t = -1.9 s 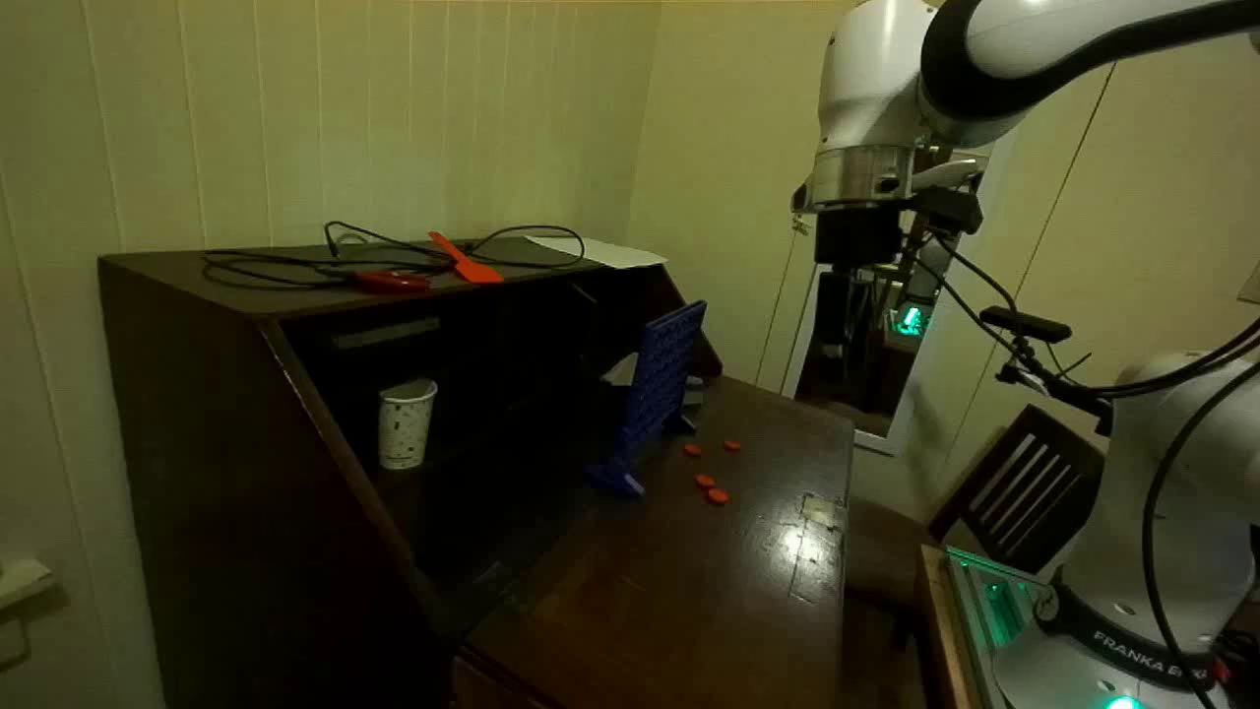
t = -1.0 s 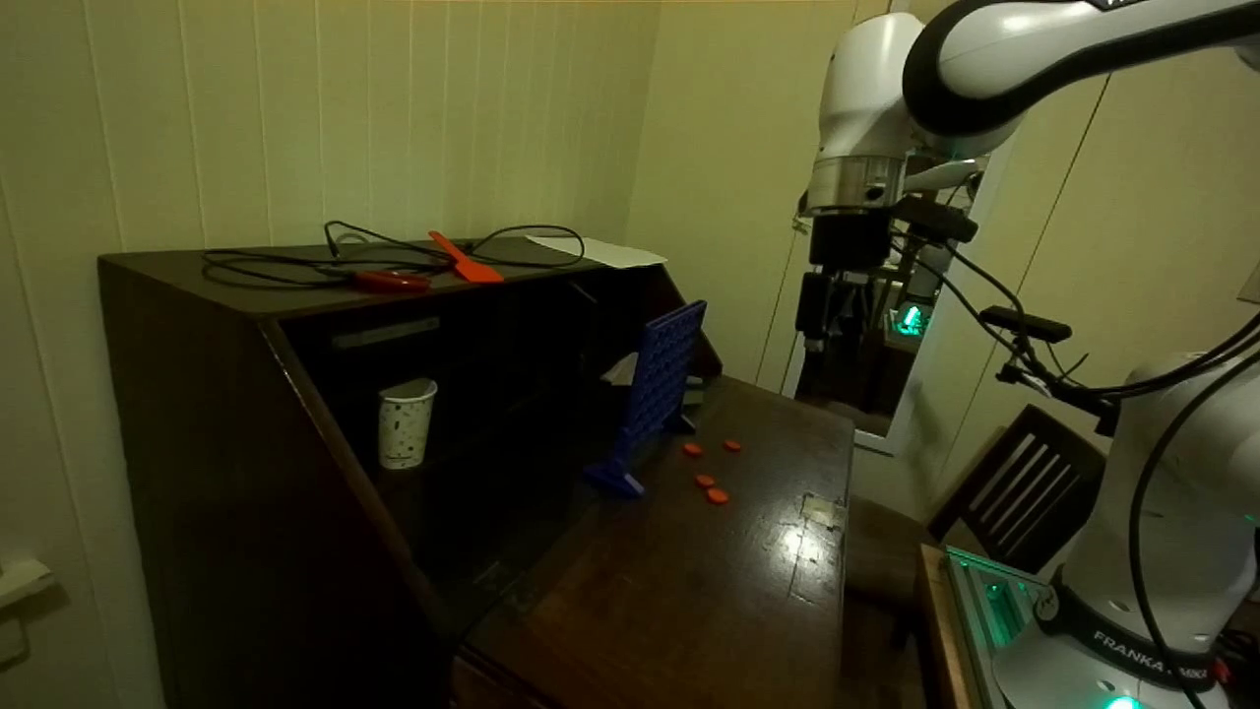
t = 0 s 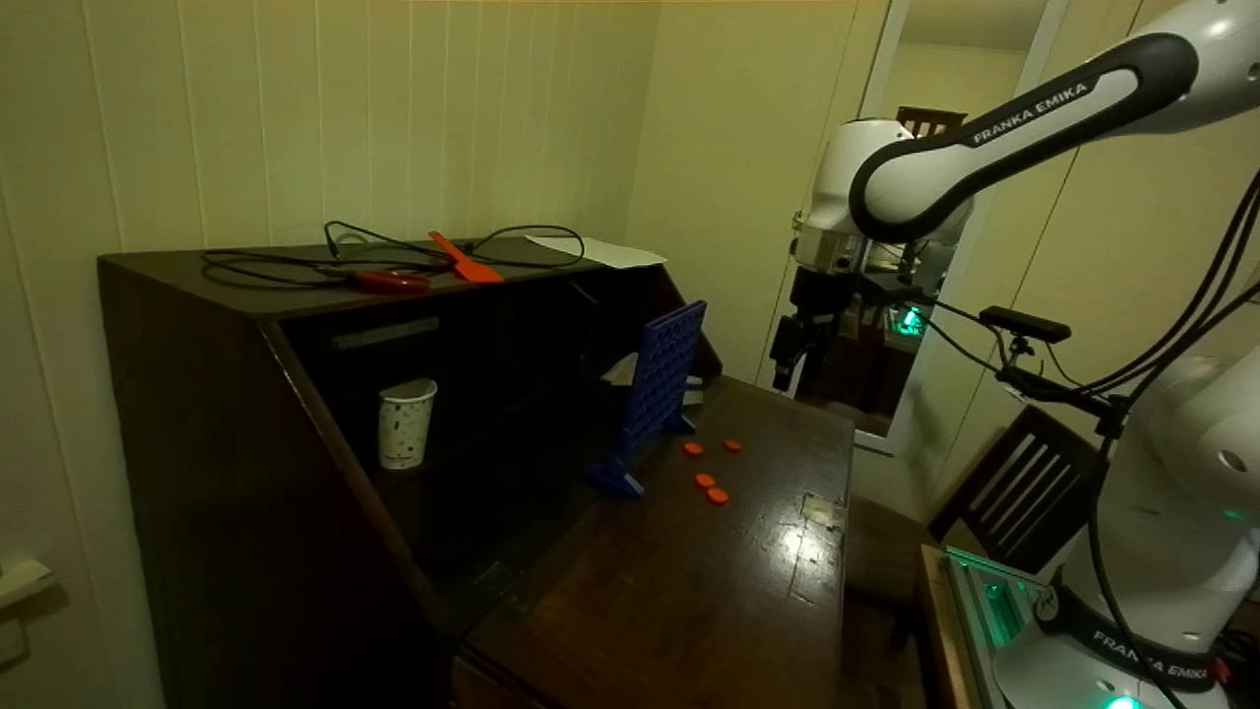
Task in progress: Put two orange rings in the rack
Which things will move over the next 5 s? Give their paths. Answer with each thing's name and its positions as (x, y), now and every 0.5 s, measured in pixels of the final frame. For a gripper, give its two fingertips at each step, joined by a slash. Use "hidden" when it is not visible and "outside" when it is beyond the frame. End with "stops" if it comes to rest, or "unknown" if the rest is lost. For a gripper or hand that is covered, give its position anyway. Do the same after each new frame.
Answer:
gripper: (809, 376)/(781, 387) (831, 398)/(800, 407) (829, 398)/(798, 407) (819, 395)/(788, 403) (781, 393)/(758, 403) (760, 401)/(743, 412) (758, 404)/(741, 416) (756, 404)/(740, 416) (746, 403)/(733, 419) (742, 418)/(731, 434) (734, 428)/(726, 441)

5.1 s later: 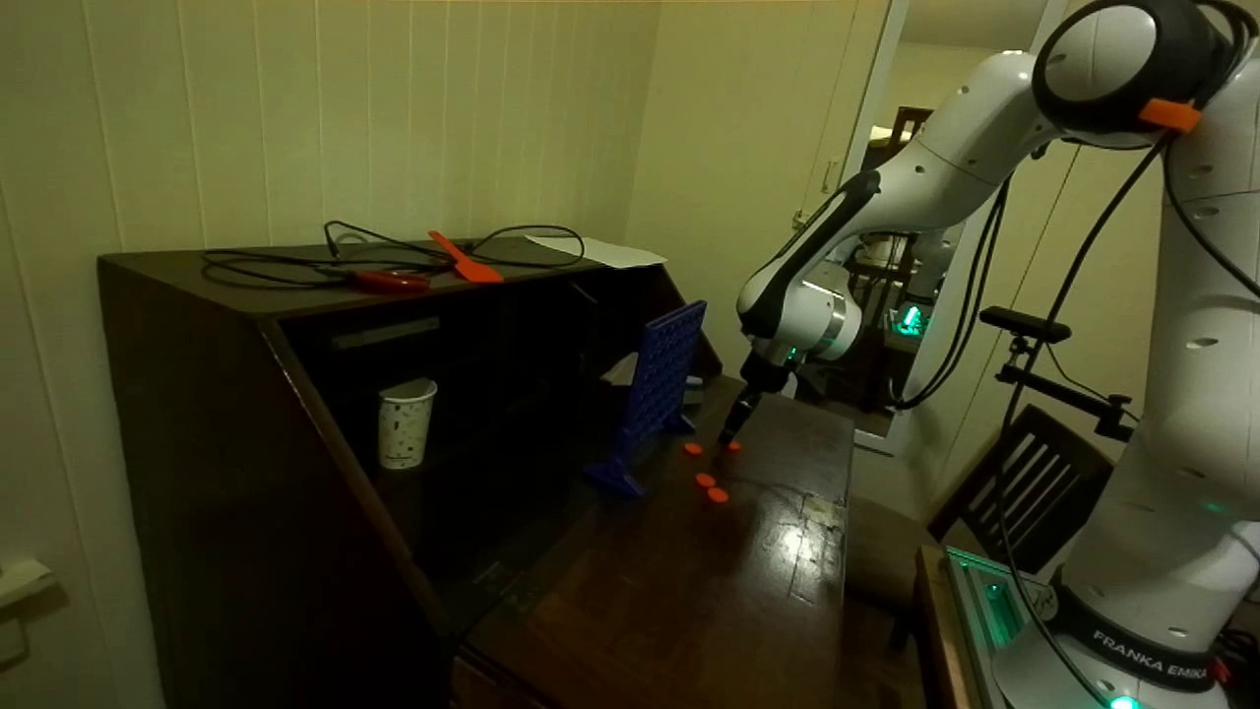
orange ring: (732, 445) (732, 445) (732, 445) (734, 445) (736, 443) (743, 445) (746, 445) (781, 457) (853, 483) hidden hidden

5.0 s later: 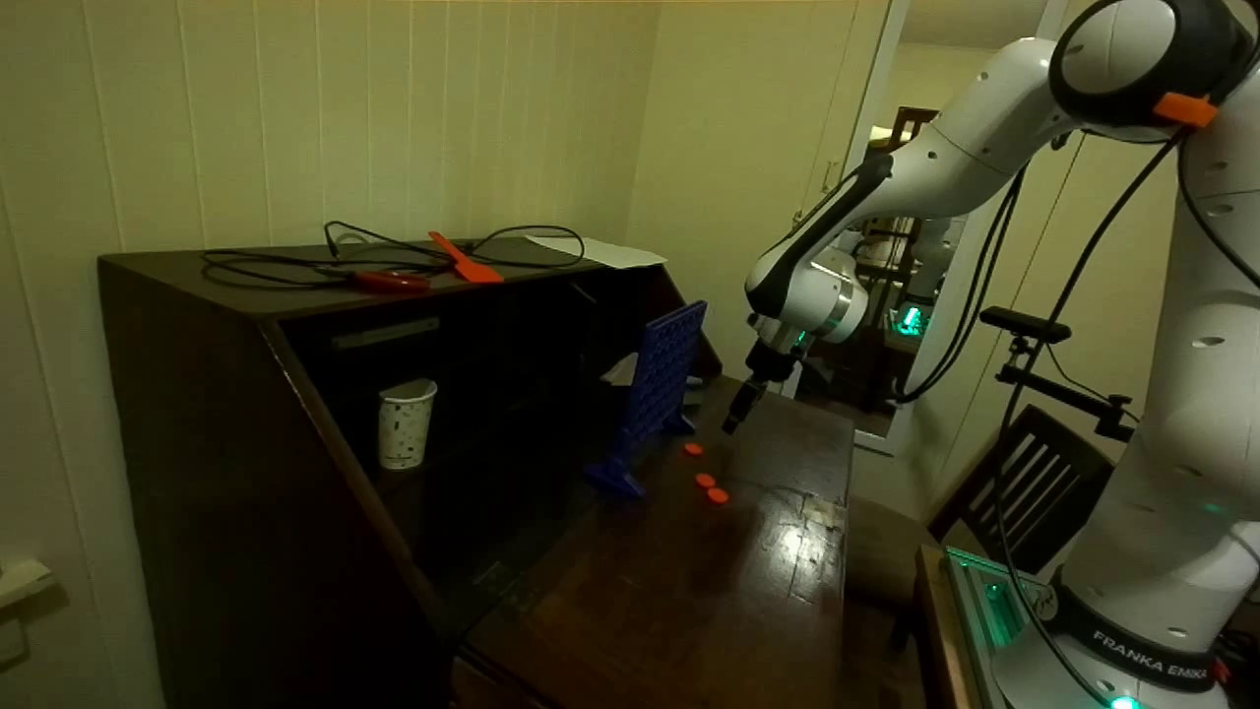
gripper: (739, 419)/(729, 431) (731, 425)/(717, 438) (728, 437)/(709, 453) (730, 446)/(707, 462) (724, 448)/(701, 464) (717, 459)/(698, 473) (715, 467)/(697, 481) (708, 474)/(699, 482) stops

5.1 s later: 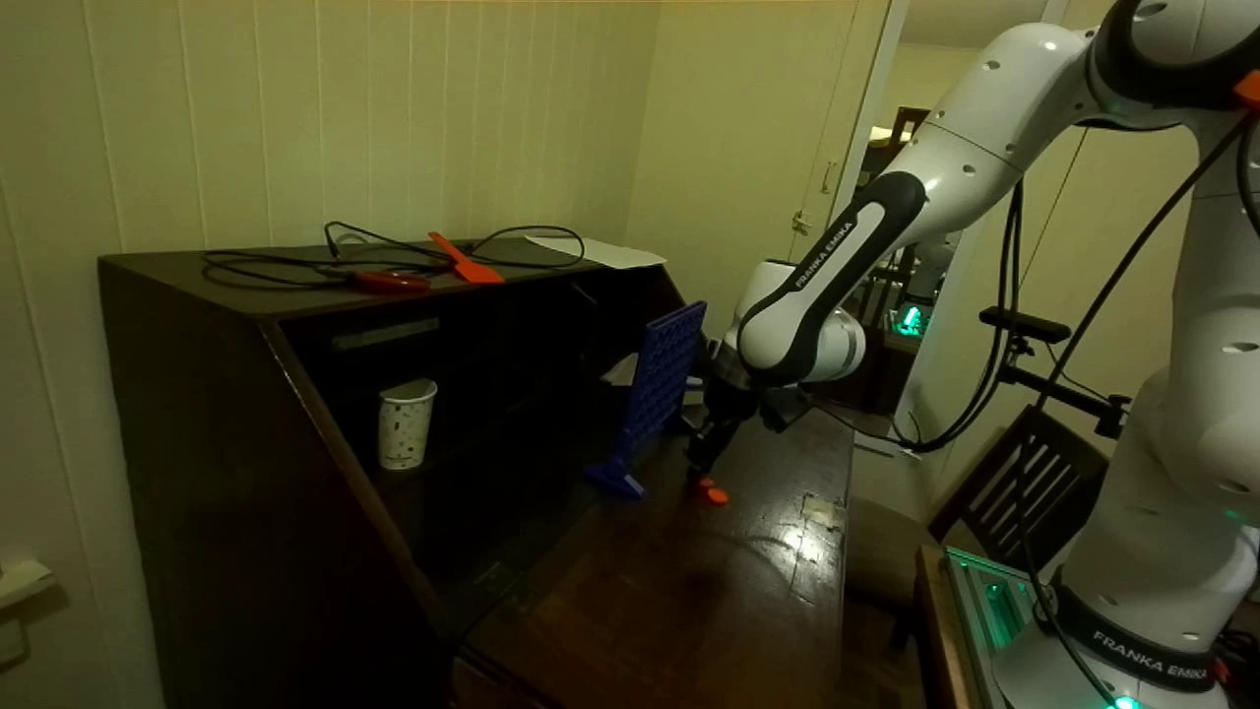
orange ring: (705, 483) (712, 438) (728, 394) (745, 350) (744, 327) (739, 311) (733, 294) (732, 291) (723, 284) (714, 288) (709, 291)
gripper: (701, 471)/(693, 477) (708, 431)/(700, 435) (728, 382)/(722, 385) (745, 341)/(739, 344) (746, 312)/(740, 314) (739, 294)/(733, 295) (734, 282)/(728, 285) (733, 281)/(727, 283) (725, 275)/(719, 277) (717, 278)/(711, 281) (710, 280)/(704, 283)

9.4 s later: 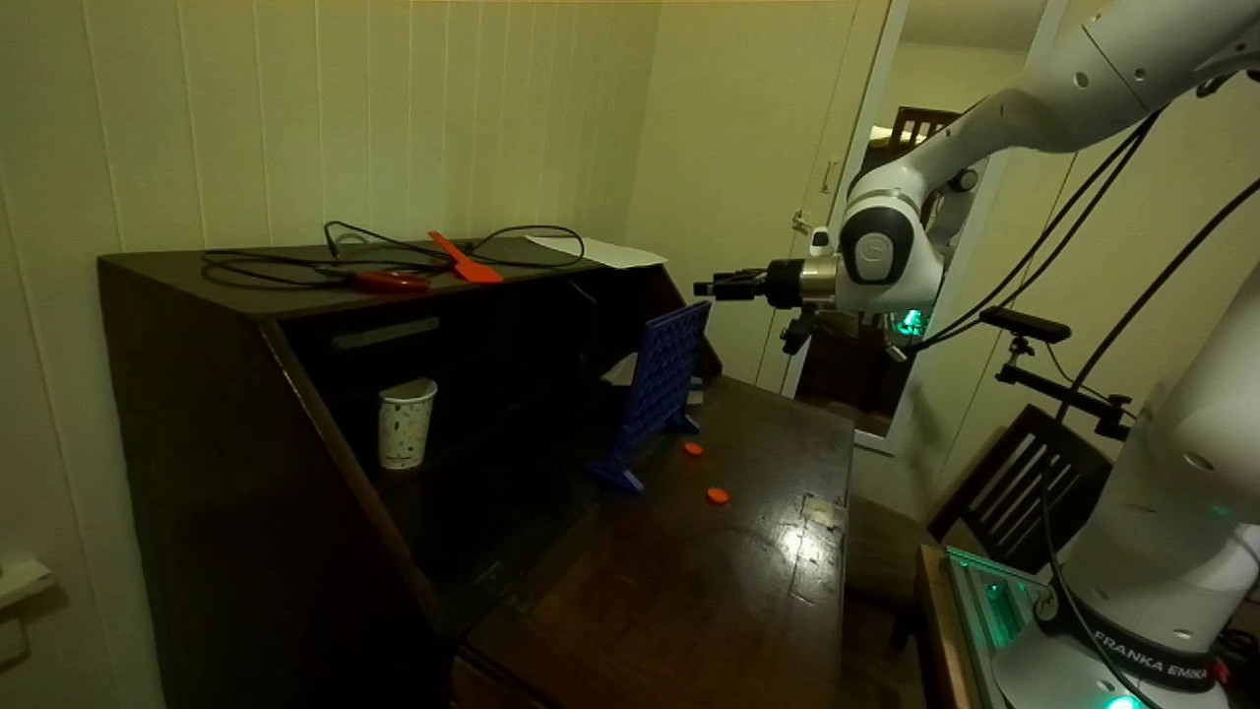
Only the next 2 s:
gripper: (713, 281)/(696, 290) (723, 267)/(705, 272) (746, 268)/(731, 271) (753, 298)/(743, 305) (778, 321)/(776, 329)

